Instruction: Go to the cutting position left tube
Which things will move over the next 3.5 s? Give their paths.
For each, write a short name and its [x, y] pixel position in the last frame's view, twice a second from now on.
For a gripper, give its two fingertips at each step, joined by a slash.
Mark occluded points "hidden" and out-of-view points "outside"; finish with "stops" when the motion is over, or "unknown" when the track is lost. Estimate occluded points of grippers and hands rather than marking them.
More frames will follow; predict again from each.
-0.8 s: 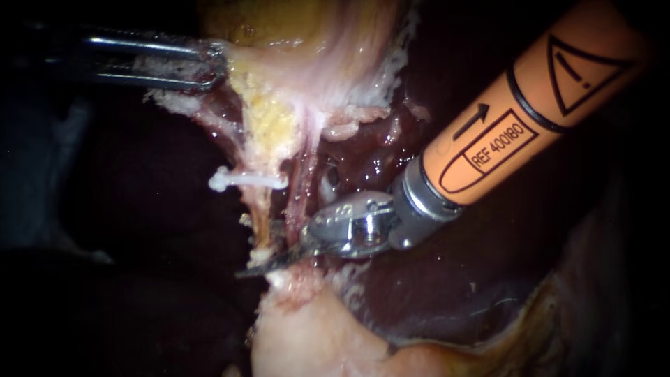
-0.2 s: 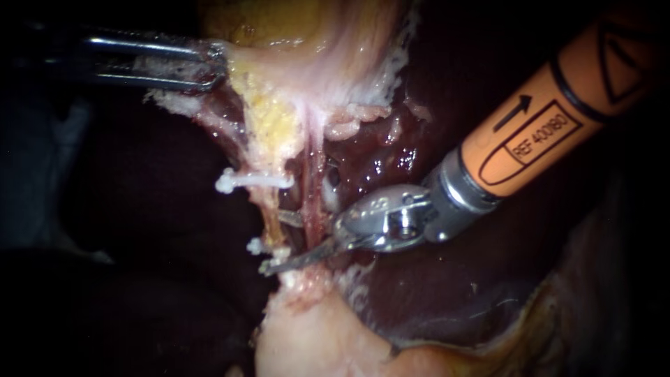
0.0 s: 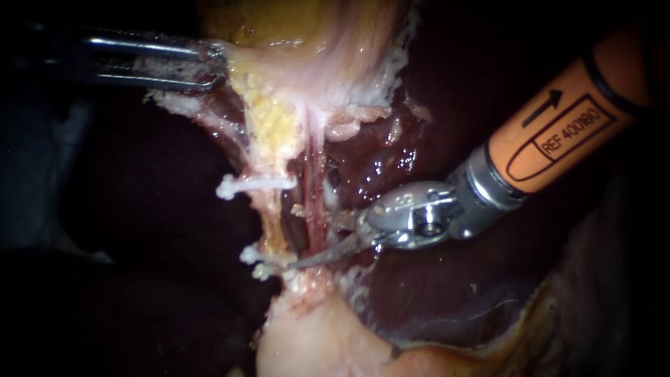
pale tube with white clips: [269, 216] [269, 216] [269, 216] [269, 216] [269, 216] [268, 217] [263, 223] [259, 229]
right gripper: [292, 209]/[285, 266] [326, 213]/[326, 274] [307, 217]/[305, 278] [291, 215]/[289, 275] [282, 195]/[280, 250] [259, 198]/[249, 251] [228, 207]/[221, 264] [198, 217]/[193, 278]

